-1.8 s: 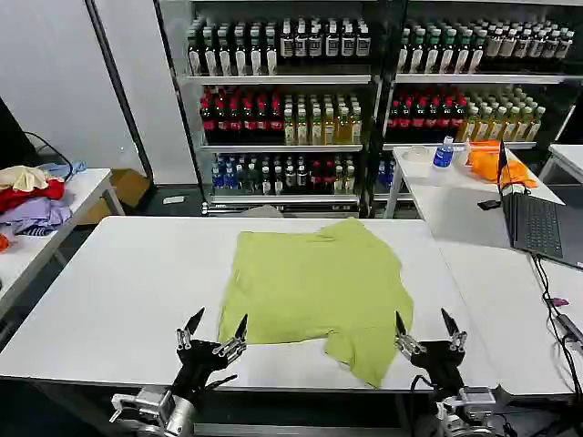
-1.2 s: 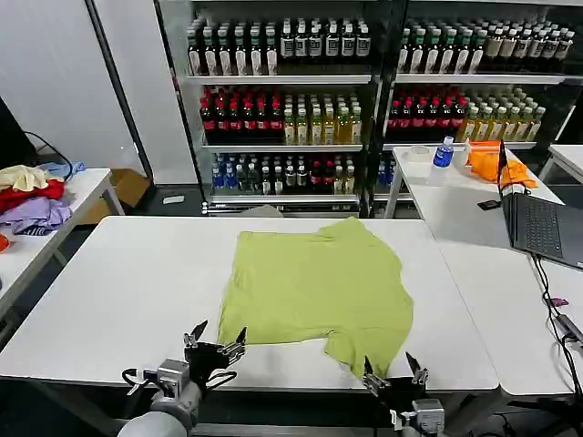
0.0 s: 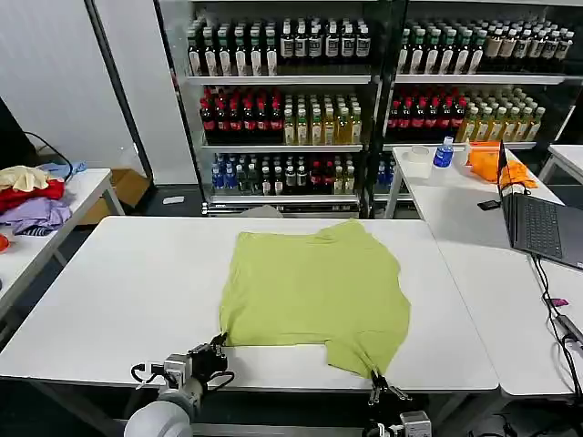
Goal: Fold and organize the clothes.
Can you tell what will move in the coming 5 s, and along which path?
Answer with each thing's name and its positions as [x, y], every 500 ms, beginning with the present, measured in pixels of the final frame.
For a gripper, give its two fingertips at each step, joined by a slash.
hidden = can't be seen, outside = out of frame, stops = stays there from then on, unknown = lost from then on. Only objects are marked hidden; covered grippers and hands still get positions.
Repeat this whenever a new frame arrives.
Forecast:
robot's left gripper: [226, 341]/[228, 341] [218, 337]/[220, 337] [217, 325]/[219, 325] [224, 306]/[225, 306] [226, 298]/[234, 299] [216, 294]/[245, 299] [211, 303]/[240, 307] [223, 312]/[229, 313] [227, 317]/[229, 317] [228, 320]/[230, 320] [225, 333]/[226, 333]
robot's right gripper: [374, 367]/[374, 367] [393, 351]/[393, 351] [396, 322]/[396, 322] [387, 289]/[387, 289] [377, 274]/[377, 274] [355, 284]/[384, 273] [365, 286]/[396, 278] [380, 311]/[410, 306] [390, 318]/[390, 318] [389, 322]/[389, 322] [396, 339]/[396, 339]

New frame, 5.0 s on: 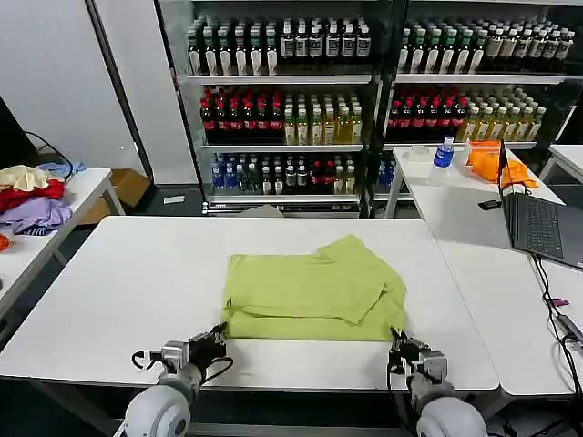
lime green T-shirt: [317, 295] [320, 320] [319, 320] [318, 320] [318, 320] [317, 320] [317, 320] [314, 320] [313, 322] [314, 327] [315, 331]
robot's left gripper: [225, 333]/[226, 333] [205, 354]/[237, 360] [195, 338]/[227, 345] [199, 293]/[228, 296] [218, 270]/[245, 273] [232, 276]/[249, 278] [240, 282]/[240, 282] [234, 282]/[235, 282] [231, 274]/[232, 274] [233, 288]/[233, 288] [232, 312]/[233, 313]
robot's right gripper: [396, 339]/[396, 339] [389, 357]/[423, 349] [391, 333]/[425, 326] [370, 285]/[400, 279] [355, 261]/[381, 257] [347, 254]/[371, 252] [355, 259]/[355, 259] [354, 255]/[354, 255] [363, 242]/[363, 242] [377, 256]/[377, 256] [392, 290]/[392, 290]

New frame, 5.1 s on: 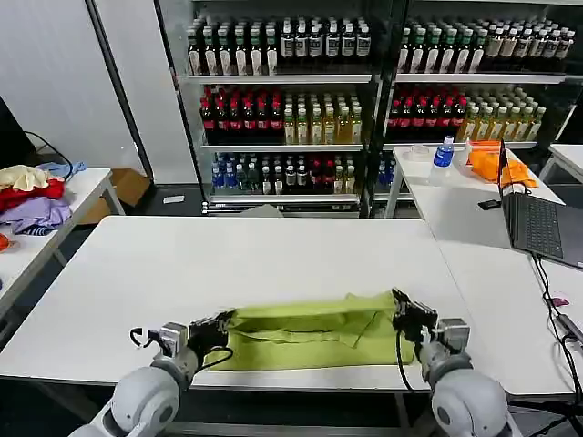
lime green T-shirt: [314, 334] [313, 338] [313, 338] [313, 337] [309, 335] [300, 331] [267, 320] [268, 318] [284, 321] [291, 322] [291, 323]
robot's left gripper: [231, 317]/[232, 317] [216, 323]/[245, 331] [215, 319]/[245, 324] [237, 334]/[238, 334] [238, 335]/[238, 335] [203, 321]/[204, 321] [172, 289]/[173, 289] [228, 279]/[229, 278] [283, 292]/[284, 292] [298, 307]/[322, 301] [285, 301]/[309, 294]
robot's right gripper: [393, 297]/[393, 297] [379, 314]/[411, 313] [385, 315]/[419, 313] [392, 319]/[428, 318] [394, 318]/[430, 316] [402, 312]/[438, 311] [403, 312]/[439, 311] [405, 316]/[439, 316] stops

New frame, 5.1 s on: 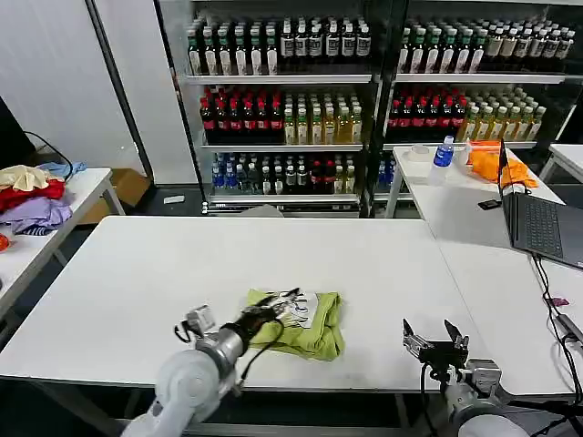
lime green T-shirt: [291, 323] [291, 323] [291, 323] [292, 324] [292, 324] [227, 306] [146, 282] [142, 279] [190, 290] [236, 294] [270, 293]
robot's left gripper: [271, 298]/[295, 291] [231, 311]/[255, 305] [244, 313]/[267, 306] [260, 316]/[263, 315] [263, 317]/[264, 317] [242, 299]/[242, 299] [126, 251]/[127, 251] [164, 277]/[165, 277] [226, 283]/[227, 284] [278, 273]/[306, 283] [308, 262]/[337, 269]
robot's right gripper: [403, 318]/[438, 318] [404, 319]/[439, 320] [410, 322]/[446, 322] [411, 320]/[446, 321] [409, 319]/[445, 320] [411, 315]/[446, 316] [410, 308]/[445, 309] [413, 311]/[449, 312] [417, 316]/[453, 317] [421, 313]/[457, 314] [406, 299]/[441, 300]

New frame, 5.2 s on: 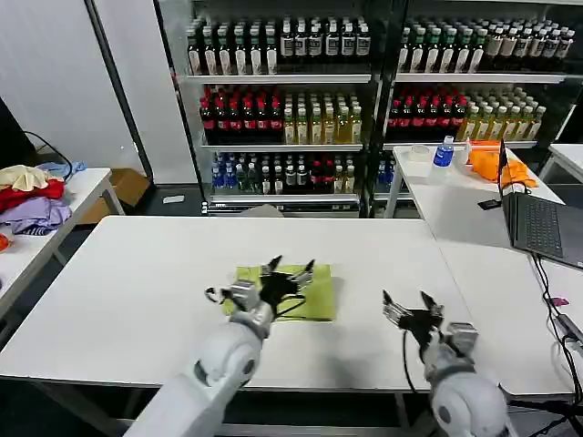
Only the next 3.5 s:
lime green T-shirt: [283, 293] [283, 293] [282, 293] [291, 289] [309, 282] stops
robot's left gripper: [287, 258]/[317, 263] [226, 270]/[256, 270] [211, 281]/[242, 280] [207, 286]/[238, 284] [210, 291]/[241, 290] [207, 293]/[239, 293] [199, 297]/[234, 299] [202, 300]/[237, 305]
robot's right gripper: [384, 289]/[416, 290] [325, 270]/[352, 271] [316, 271]/[316, 271] [319, 268]/[319, 268] [334, 257]/[359, 261] [360, 246]/[389, 243] [393, 282]/[428, 279] [409, 292]/[447, 288]

